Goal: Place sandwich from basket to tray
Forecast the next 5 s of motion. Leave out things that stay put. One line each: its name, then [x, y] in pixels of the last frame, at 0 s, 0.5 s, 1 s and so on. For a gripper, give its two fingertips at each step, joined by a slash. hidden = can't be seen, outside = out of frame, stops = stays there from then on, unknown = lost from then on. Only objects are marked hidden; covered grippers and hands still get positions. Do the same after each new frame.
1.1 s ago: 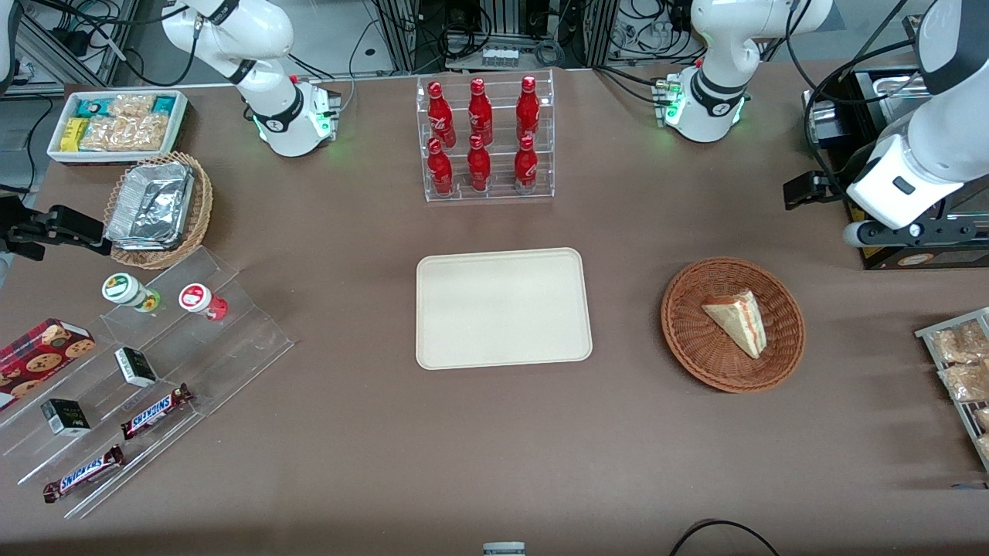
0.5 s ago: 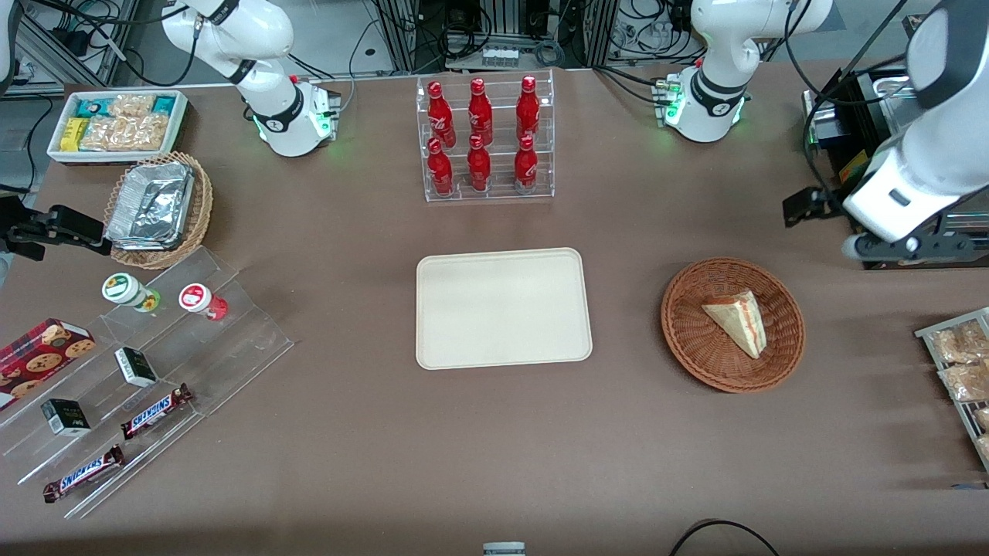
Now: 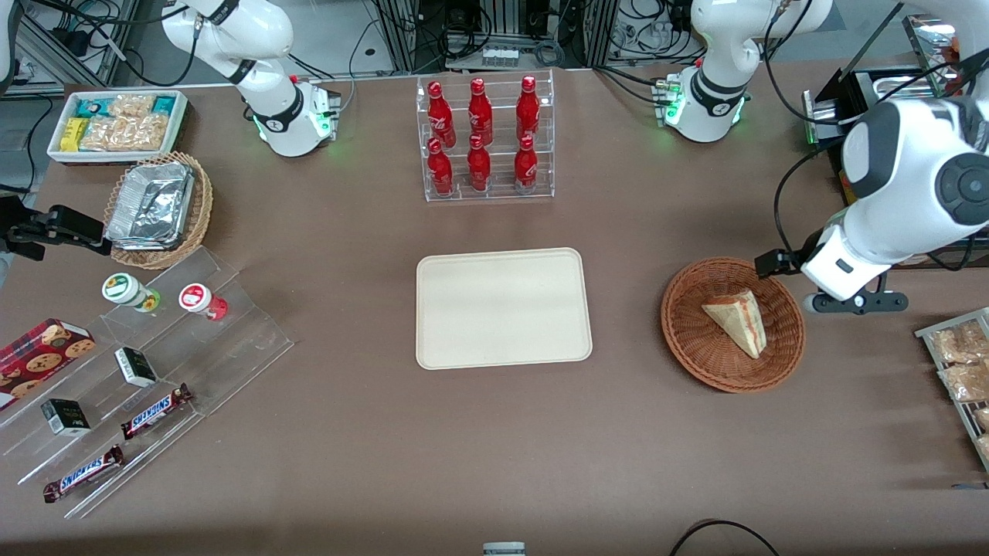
triangular sandwich: [739, 321] [739, 321] [739, 321] [739, 321] [739, 321] [733, 321] [725, 320] [687, 317] [611, 310] [566, 307] [528, 305]
gripper: [762, 274]/[814, 272] [750, 293]/[796, 284] [746, 307]/[783, 285] [739, 317]/[772, 292] [731, 319]/[762, 294] [735, 316]/[748, 303] [744, 310]/[749, 306] [687, 301]/[694, 298] [612, 286]/[619, 285] [549, 283]/[556, 283] [509, 282]/[516, 281]

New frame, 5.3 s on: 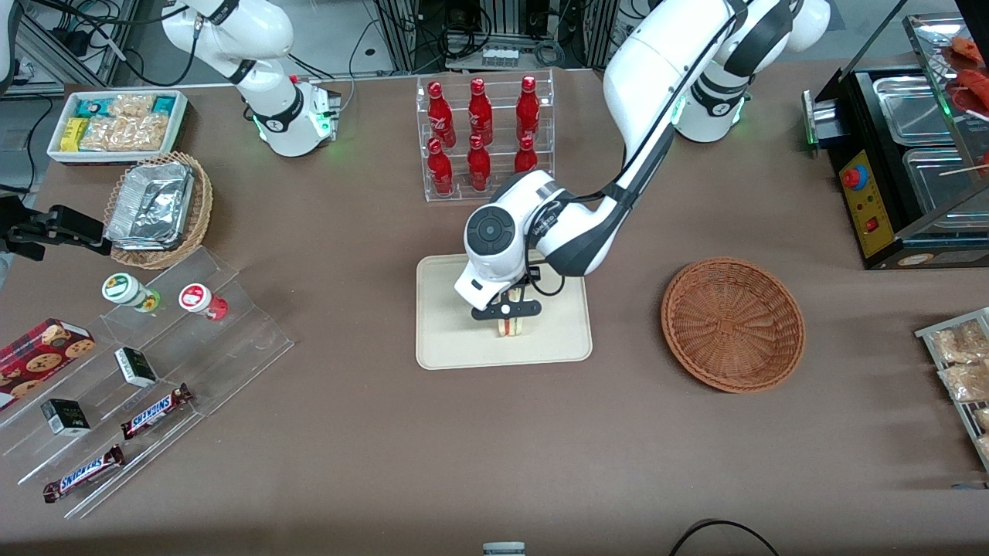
gripper: [506, 287]/[512, 286] [505, 291]/[512, 290] [502, 293]/[517, 290] [484, 295]/[525, 288] [492, 274]/[538, 267] [530, 280]/[580, 278] [616, 287]/[669, 292] [660, 285]/[715, 292] [681, 285]/[736, 290] [735, 270]/[791, 275] [788, 236]/[848, 240]

